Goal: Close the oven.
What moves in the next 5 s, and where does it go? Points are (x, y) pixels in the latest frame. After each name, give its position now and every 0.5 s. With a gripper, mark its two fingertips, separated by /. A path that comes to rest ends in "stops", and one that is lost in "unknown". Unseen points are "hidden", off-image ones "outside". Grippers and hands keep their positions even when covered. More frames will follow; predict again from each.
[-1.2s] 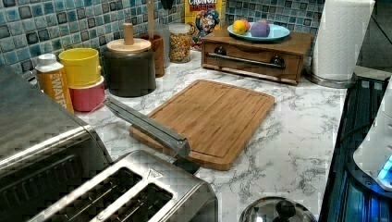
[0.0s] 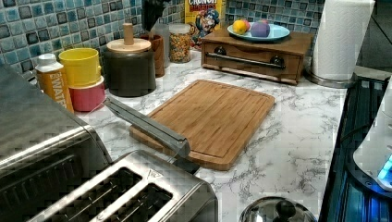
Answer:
glass oven door with metal handle: (130, 137) (130, 137) (130, 137) (130, 137) (130, 137) (130, 137) (130, 137) (129, 136) (128, 134) (127, 132) (122, 127)
black robot gripper: (149, 32)/(145, 28) (148, 67)/(144, 63) (153, 100)/(148, 95) (159, 119)/(155, 114) (159, 125)/(154, 121) (156, 124)/(151, 119) (151, 122)/(146, 117) (149, 119)/(144, 114) (147, 116)/(142, 111) (146, 112)/(140, 108) (137, 106)/(131, 101)

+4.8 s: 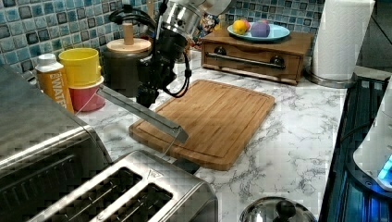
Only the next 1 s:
glass oven door with metal handle: (125, 130) (117, 123) (96, 115)
black robot gripper: (144, 110)/(138, 105) (126, 100)/(120, 95) (88, 86)/(84, 82)

